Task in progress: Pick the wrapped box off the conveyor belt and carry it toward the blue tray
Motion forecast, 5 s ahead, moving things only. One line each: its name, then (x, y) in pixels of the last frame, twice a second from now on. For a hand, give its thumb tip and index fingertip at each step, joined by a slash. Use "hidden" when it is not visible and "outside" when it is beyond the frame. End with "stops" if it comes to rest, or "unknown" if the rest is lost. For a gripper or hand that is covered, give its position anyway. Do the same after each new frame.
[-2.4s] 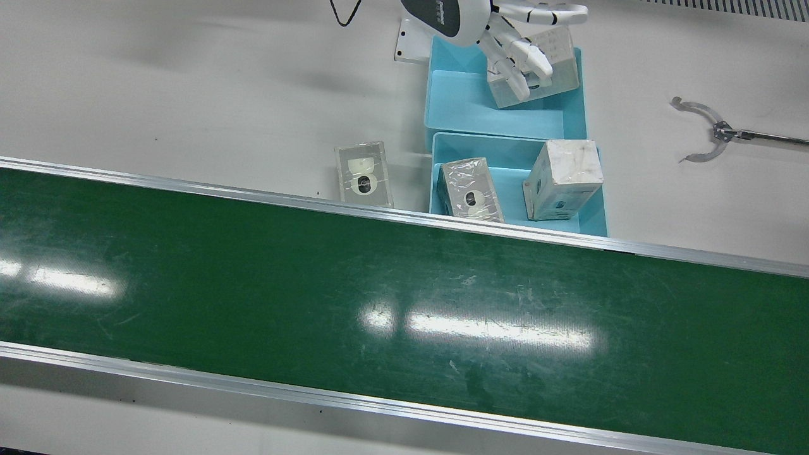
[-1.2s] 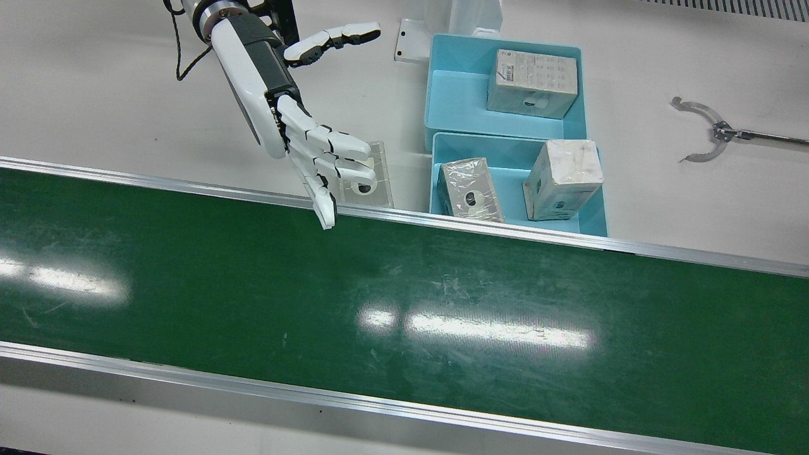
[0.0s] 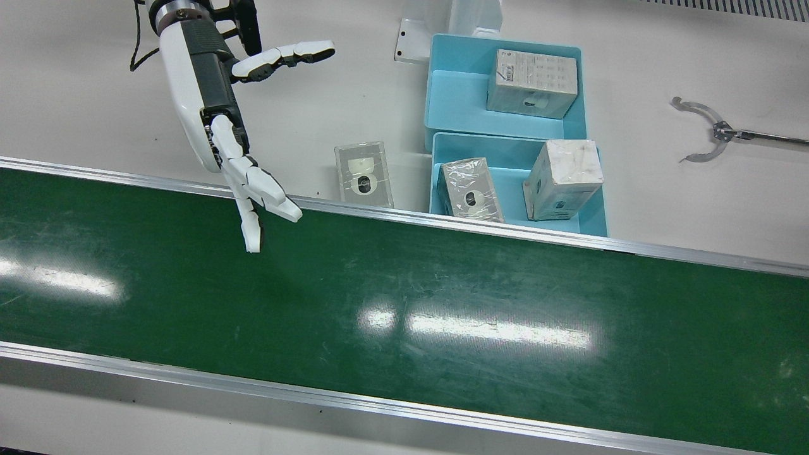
large plastic-wrapped white box: hidden (808, 368) (803, 363) (798, 357) (784, 352) (762, 346) (733, 341) (698, 335) (680, 333) (646, 328) (611, 323)
white five-fingered robot hand: (332, 49)/(298, 216) (228, 64)/(155, 248) (250, 59)/(185, 245) (272, 54)/(216, 241) (287, 64)/(233, 243) (297, 86)/(242, 249) (311, 123)/(251, 278) (330, 172)/(262, 326) (344, 177)/(284, 331) (348, 183)/(302, 320) (347, 189)/(301, 320)

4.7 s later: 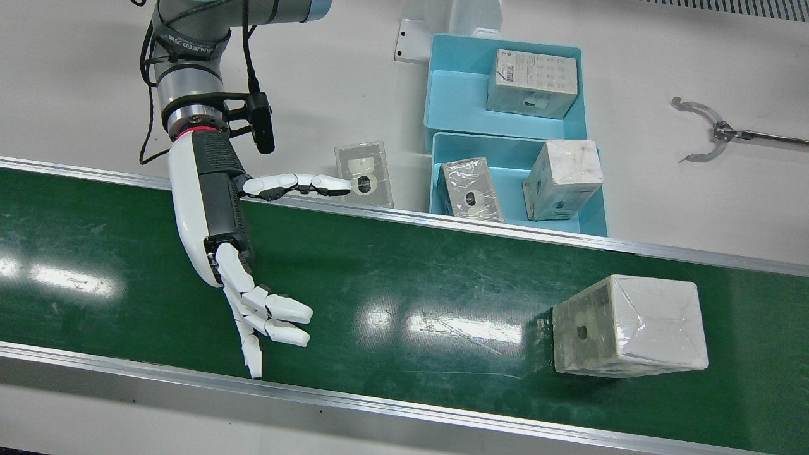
large plastic-wrapped white box: (629, 326) (594, 321) (558, 316) (525, 311) (492, 306) (455, 301) (419, 295) (392, 291) (407, 243) (458, 158) (509, 73)
white five-fingered robot hand: (350, 186)/(310, 315) (343, 192)/(293, 326) (336, 198)/(277, 336) (350, 214)/(295, 351) (367, 225)/(319, 362) (378, 224)/(336, 363) (388, 224)/(353, 361) (393, 226)/(367, 345) (418, 188)/(403, 286) (458, 115)/(458, 192) (499, 41)/(513, 98)

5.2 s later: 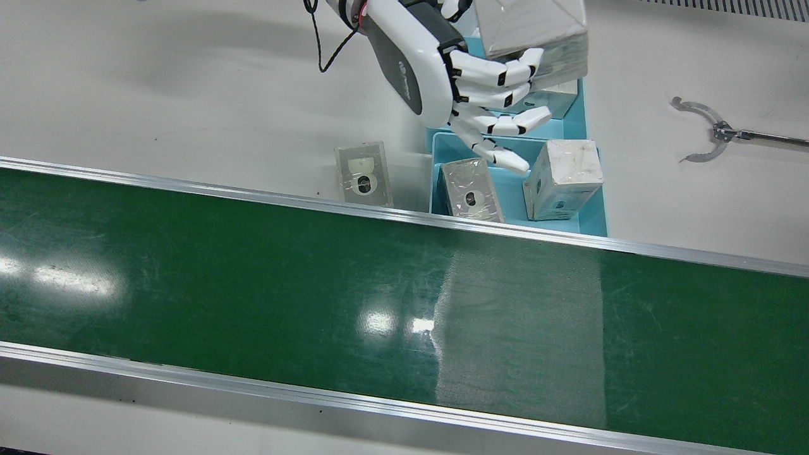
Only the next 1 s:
white five-fingered robot hand: (518, 6)/(540, 53) (542, 3)/(567, 29) (566, 0)/(594, 4)

